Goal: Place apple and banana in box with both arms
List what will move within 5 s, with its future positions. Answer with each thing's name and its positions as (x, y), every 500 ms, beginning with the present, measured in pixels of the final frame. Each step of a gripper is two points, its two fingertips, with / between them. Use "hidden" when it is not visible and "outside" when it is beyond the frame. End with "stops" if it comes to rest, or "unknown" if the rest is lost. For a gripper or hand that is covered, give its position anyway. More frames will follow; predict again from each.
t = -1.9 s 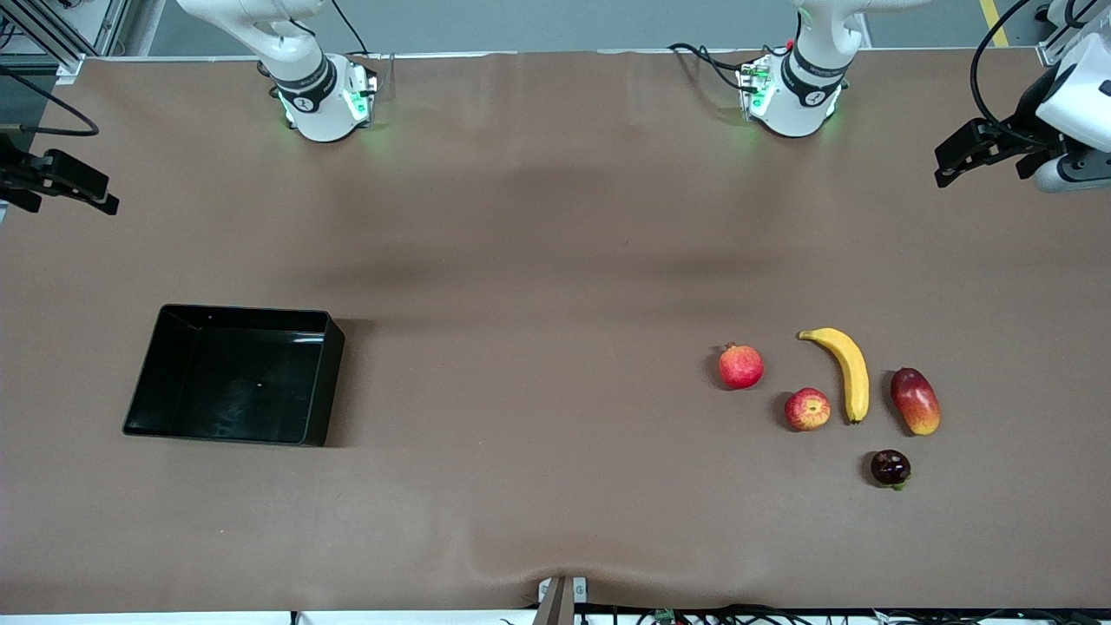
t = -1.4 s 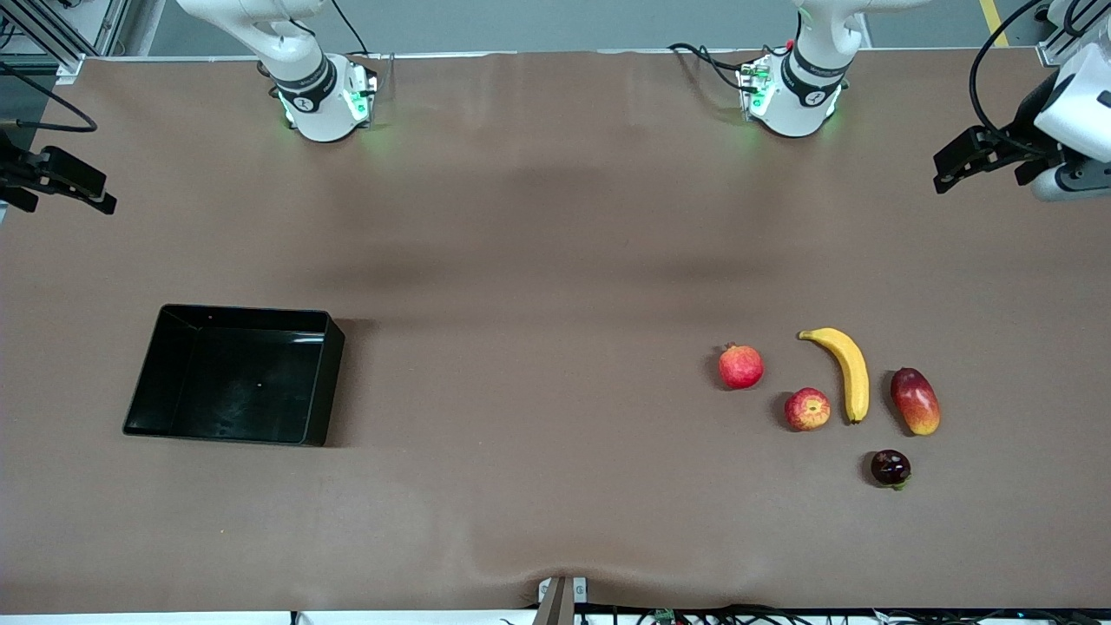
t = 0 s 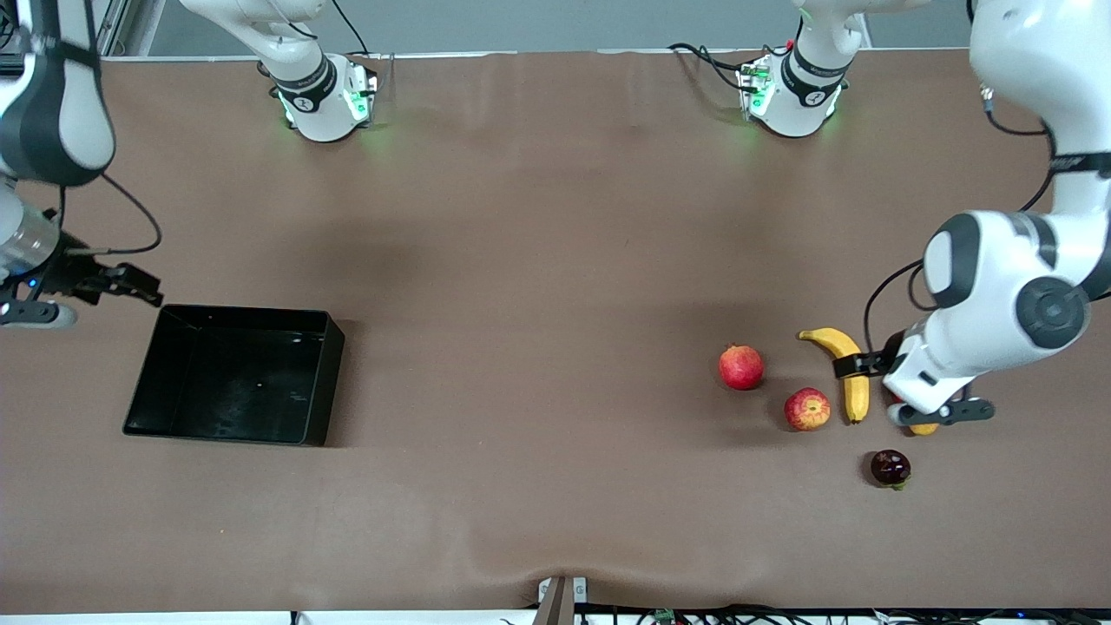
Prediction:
black box: (234, 375) (234, 375) (234, 375) (234, 375) (237, 365) (239, 366) (267, 373) (325, 379) (417, 363) (526, 328) (573, 309)
red-yellow apple: (807, 410) (807, 410) (807, 410) (807, 410) (807, 408) (827, 384) (836, 346) (794, 307) (750, 287) (739, 288) (718, 300)
robot's left gripper: (839, 375)/(891, 370) (808, 395)/(858, 393) (795, 410)/(842, 408) (783, 412)/(828, 409) (787, 412)/(822, 409) (808, 393)/(845, 390) (826, 345)/(868, 342) (778, 307)/(820, 298) (722, 288)/(764, 276) (721, 290)/(763, 277) (706, 307)/(747, 295)
robot's right gripper: (99, 300)/(157, 302) (92, 354)/(146, 350) (139, 365)/(187, 362) (154, 368)/(180, 366) (168, 368)/(172, 368) (160, 369)/(165, 368) (189, 374)/(193, 373) (241, 380)/(245, 380) (333, 377)/(337, 377) (458, 339)/(462, 338) (491, 318)/(496, 317)

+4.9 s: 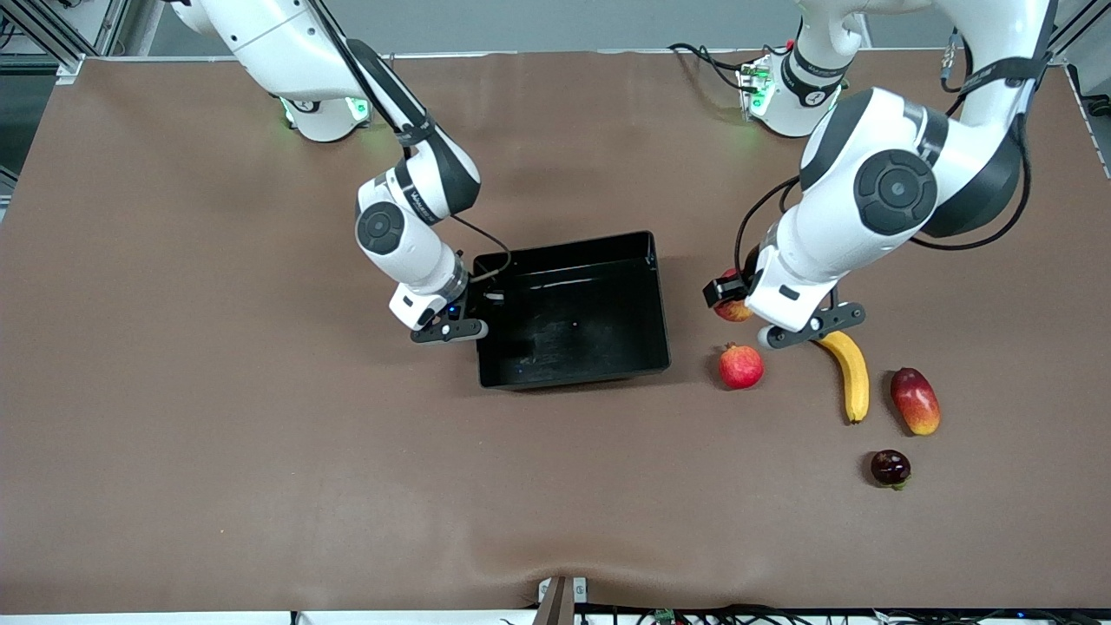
red-yellow apple: (734, 297) (675, 309) hidden hidden hidden hidden (623, 295) stops
robot's left gripper: (715, 301)/(755, 289) (655, 307)/(695, 300) (630, 295)/(669, 290) (615, 289)/(650, 284) (606, 298)/(639, 293) (597, 303)/(641, 295) (623, 310)/(672, 296) (759, 367)/(808, 351) (817, 380)/(863, 364) (839, 375)/(881, 362) (849, 374)/(867, 371)
robot's right gripper: (487, 322)/(491, 321) (498, 312)/(503, 311) (478, 317)/(513, 314) (463, 321)/(507, 317) (371, 332)/(413, 341) (267, 303)/(315, 315) (230, 273)/(285, 273) (174, 255)/(235, 241) (99, 225)/(171, 211) (64, 218)/(140, 213) (74, 243)/(141, 240)

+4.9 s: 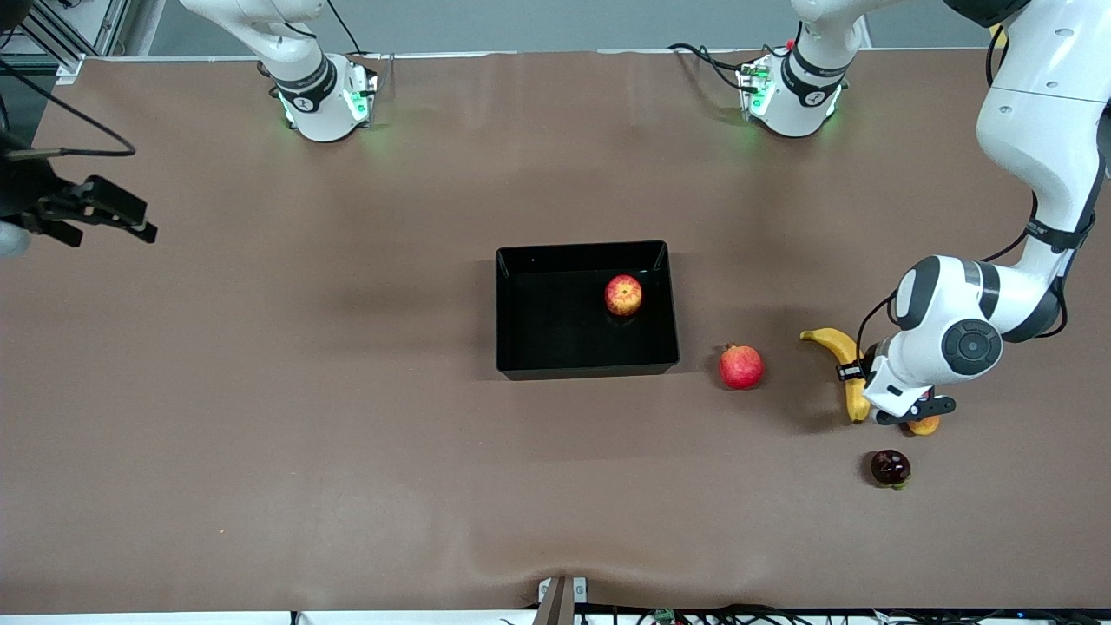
yellow banana: (845, 368) (781, 348) (716, 328) (658, 321) (601, 317) (547, 312) stops
robot's left gripper: (844, 373)/(867, 368) (847, 371)/(866, 369) (741, 340)/(762, 342) (608, 304)/(627, 310) (560, 309)/(578, 315) (544, 309)/(561, 315) (541, 312)/(565, 319) (557, 327)/(609, 336) (719, 328)/(785, 319) (852, 274)/(923, 267) (886, 206)/(958, 197)
robot's right gripper: (83, 240)/(151, 237) (76, 243)/(143, 240) (87, 239)/(157, 238) (86, 228)/(156, 229) (57, 224)/(126, 229) (47, 218)/(117, 223) (38, 211)/(108, 218) (47, 204)/(117, 207) (65, 206)/(135, 205) (62, 205)/(134, 205) (55, 207)/(128, 208)

